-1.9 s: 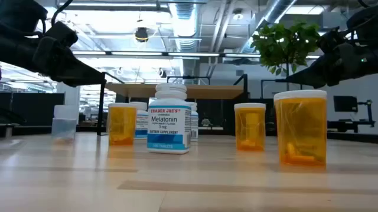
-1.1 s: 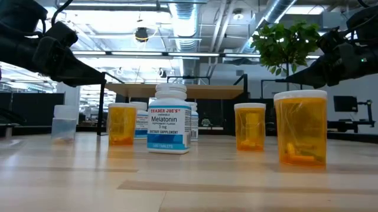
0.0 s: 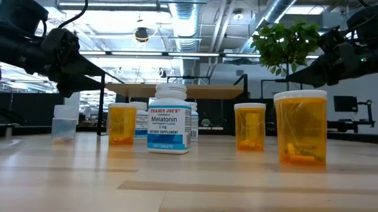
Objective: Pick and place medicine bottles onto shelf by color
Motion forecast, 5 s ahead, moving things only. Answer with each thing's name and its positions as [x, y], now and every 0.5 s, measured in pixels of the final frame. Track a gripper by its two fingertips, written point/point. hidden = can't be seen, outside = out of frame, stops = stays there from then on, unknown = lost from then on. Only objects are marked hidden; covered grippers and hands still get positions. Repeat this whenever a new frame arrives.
robot's left gripper: [104, 88]/[104, 76] [104, 87]/[107, 75] [106, 79]/[111, 66] [104, 83]/[110, 73] [103, 87]/[108, 77] stops
robot's right gripper: [285, 79]/[285, 79] [285, 79]/[285, 79] [289, 29]/[288, 31] outside/[293, 8] outside outside/[268, 10] [249, 14]/[249, 22] [236, 40]/[237, 46] [234, 63]/[236, 67] stops

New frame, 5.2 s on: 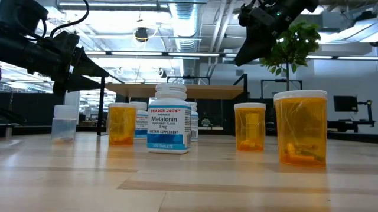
small clear pill bottle: hidden hidden hidden hidden hidden hidden hidden hidden hidden [232, 95] [208, 52]
robot's right gripper: [234, 61]/[235, 65] [237, 69]/[238, 72] [257, 83]/[256, 85] [252, 75]/[250, 78] [245, 86]/[242, 90] [246, 110]/[244, 111] [253, 128]/[250, 126] [252, 131]/[249, 128] [251, 129]/[249, 127] [235, 103]/[234, 104] [202, 40]/[203, 43]

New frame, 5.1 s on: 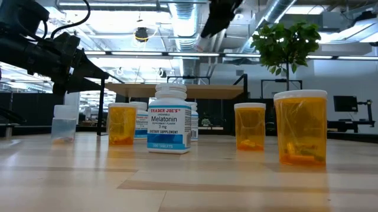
small clear pill bottle: [203, 41] [210, 67] [214, 80] stops
robot's left gripper: [102, 89]/[108, 79] [102, 89]/[108, 79] [102, 89]/[108, 79] [102, 89]/[108, 79] [102, 89]/[108, 79] [102, 89]/[108, 79] [103, 89]/[108, 79] [107, 59]/[103, 50] [100, 68]/[87, 64] [88, 62]/[73, 56] [88, 61]/[73, 54]
robot's right gripper: [201, 38]/[202, 40] [210, 70]/[212, 72] [212, 82]/[213, 83] [211, 81]/[214, 83] [209, 74]/[211, 76] [222, 50]/[224, 54] [255, 4]/[252, 17] outside/[305, 14] outside/[348, 17] outside outside

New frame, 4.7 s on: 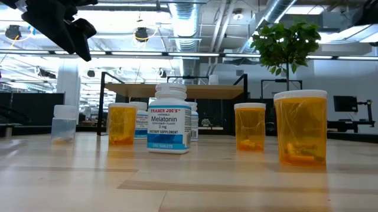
small clear pill bottle: hidden hidden hidden hidden hidden hidden [213, 47] [217, 61] [216, 73] [214, 76] [214, 79]
robot's right gripper: outside outside outside outside outside outside/[359, 67] [227, 30]/[225, 35] [218, 60]/[218, 62] [215, 74]/[215, 76] stops

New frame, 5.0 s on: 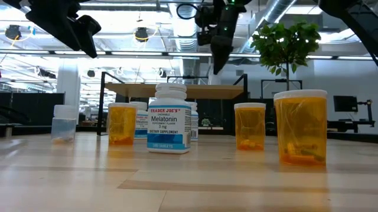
white melatonin bottle: [138, 121] [138, 121] [138, 121] [138, 121] [138, 121] [138, 121] [138, 115] [138, 109] [139, 102] [140, 91] [142, 81]
robot's left gripper: [94, 57]/[79, 51] [94, 57]/[78, 51] [93, 57]/[79, 50] [94, 59]/[80, 52] [126, 84]/[126, 83] [138, 101]/[143, 103] [134, 107]/[139, 109] [137, 110]/[140, 111] [142, 76]/[142, 75] [150, 34]/[149, 33] [143, 61]/[142, 60]
robot's right gripper: [214, 75]/[215, 77] [216, 70]/[218, 70] [218, 38]/[220, 46] [255, 12]/[253, 23] [282, 9]/[279, 22] stops

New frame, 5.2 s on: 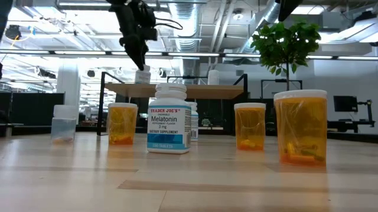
white melatonin bottle: [142, 77] [149, 75] [152, 79] [152, 79] [151, 80] stops
robot's left gripper: [144, 70]/[142, 69] [149, 67]/[147, 67] [148, 67]/[146, 68] [164, 60]/[161, 60] [161, 71]/[157, 73] [152, 75]/[148, 77] [140, 70]/[137, 73] [146, 58]/[152, 57] [144, 63]/[153, 61] [148, 69]/[159, 67] [145, 71]/[158, 69]

